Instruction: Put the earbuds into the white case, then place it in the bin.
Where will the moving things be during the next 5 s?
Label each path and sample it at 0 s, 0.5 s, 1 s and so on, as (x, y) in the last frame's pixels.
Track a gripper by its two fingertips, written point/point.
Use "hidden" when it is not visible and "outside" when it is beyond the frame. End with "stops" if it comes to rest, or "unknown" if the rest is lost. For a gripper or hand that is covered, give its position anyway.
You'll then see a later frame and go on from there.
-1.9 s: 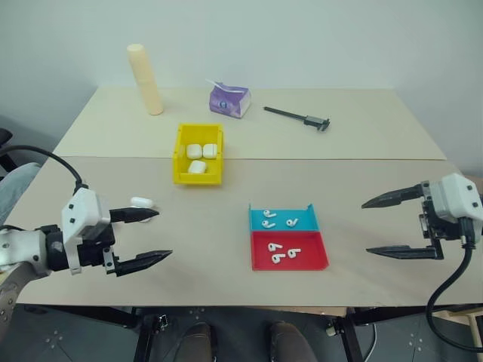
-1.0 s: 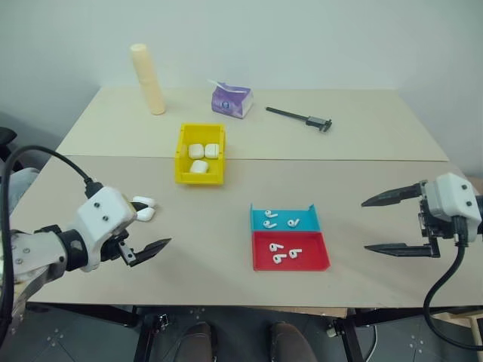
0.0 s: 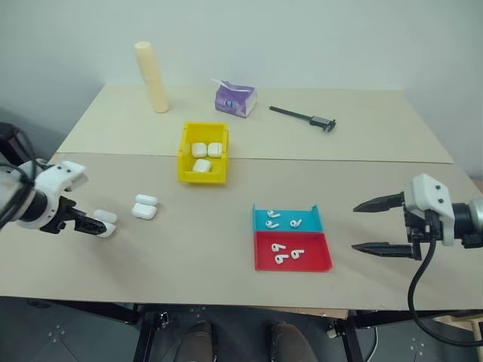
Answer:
white earbud charging case: (103, 224) (103, 224) (103, 224) (100, 215) (141, 175) (198, 202) (214, 225) (218, 230) stops
left gripper: (91, 219)/(106, 229) (93, 218)/(110, 230) (96, 217)/(113, 231) (91, 209)/(111, 225) (133, 171)/(157, 190) (191, 193)/(215, 217) (208, 216)/(230, 240) (212, 221)/(233, 244) stops
right gripper: (352, 210)/(351, 246) (354, 212)/(352, 246) (356, 214)/(352, 247) (357, 213)/(352, 246) (349, 199)/(348, 238) (320, 213)/(335, 255) (299, 228)/(312, 264) (290, 236)/(299, 262) (288, 242)/(296, 259) (289, 246)/(295, 258) (290, 248)/(295, 257)

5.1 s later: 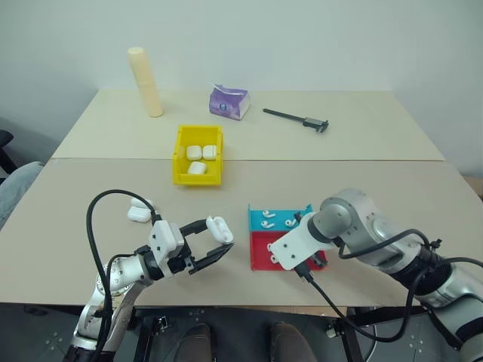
white earbud charging case: (220, 230) (220, 230) (221, 228) (244, 204) (260, 213) (262, 216) (261, 216) (252, 220) (217, 240) (216, 246) (215, 248)
white earbud: hidden hidden hidden (289, 194) (284, 153) (267, 186) (264, 200) (256, 210) (219, 232) (217, 238) (216, 239)
left gripper: (214, 222)/(234, 244) (214, 222)/(234, 244) (215, 220)/(235, 241) (239, 195)/(260, 223) (256, 199)/(277, 237) (258, 201)/(279, 241) (257, 201)/(278, 240) (248, 206)/(268, 243) (214, 229)/(228, 257) (213, 236)/(226, 262) (211, 238)/(225, 263)
right gripper: (290, 248)/(294, 257) (291, 250)/(294, 256) (291, 247)/(294, 254) (285, 188)/(285, 201) (277, 143)/(278, 162) (260, 177)/(261, 195) (259, 191)/(260, 210) (265, 188)/(269, 214) (277, 181)/(282, 197) (287, 202)/(296, 209) (286, 209)/(296, 216)

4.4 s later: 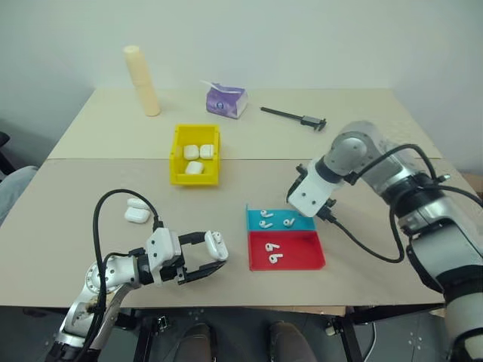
white earbud charging case: (217, 246) (215, 247) (214, 249) (213, 250) (213, 250) (214, 248) (228, 214) (256, 195) (259, 197) (262, 198) (263, 200)
white earbud: (217, 238) (216, 239) (214, 240) (214, 241) (214, 241) (214, 240) (228, 205) (257, 185) (260, 186) (264, 188) (266, 189)
white earbud: (292, 222) hidden hidden hidden hidden hidden (290, 182) (314, 146) (299, 166) (283, 187) (272, 204)
left gripper: (213, 236)/(226, 262) (212, 238)/(225, 263) (211, 240)/(224, 265) (210, 241)/(223, 265) (210, 241)/(224, 265) (211, 238)/(225, 262) (222, 205)/(242, 230) (250, 185)/(271, 216) (253, 186)/(274, 218) (256, 188)/(277, 220) (258, 189)/(278, 222)
right gripper: (287, 201)/(297, 208) (286, 208)/(296, 215) (286, 215)/(295, 221) (285, 219)/(295, 225) (287, 220)/(293, 225) (288, 219)/(294, 224) (287, 177)/(289, 188) (310, 139)/(305, 156) (296, 160)/(291, 176) (282, 181)/(277, 196) (273, 195)/(270, 215)

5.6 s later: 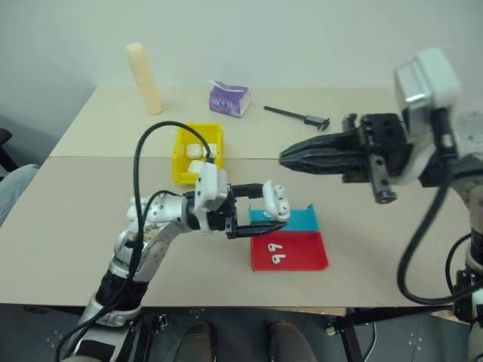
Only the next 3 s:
white earbud charging case: (276, 201) (284, 204) (281, 200) (262, 171) (210, 137) (211, 164) (210, 165)
left gripper: (272, 190)/(288, 223) (278, 191)/(294, 223) (273, 187)/(290, 218) (256, 161)/(273, 187) (205, 130)/(220, 143) (214, 131)/(240, 144) (186, 190)/(199, 218)
right gripper: (279, 155)/(278, 161) (254, 189)/(254, 195) (260, 185)/(261, 189) (271, 151)/(271, 155) (285, 173)/(285, 176) (294, 182)/(294, 185) (352, 204)/(352, 207)

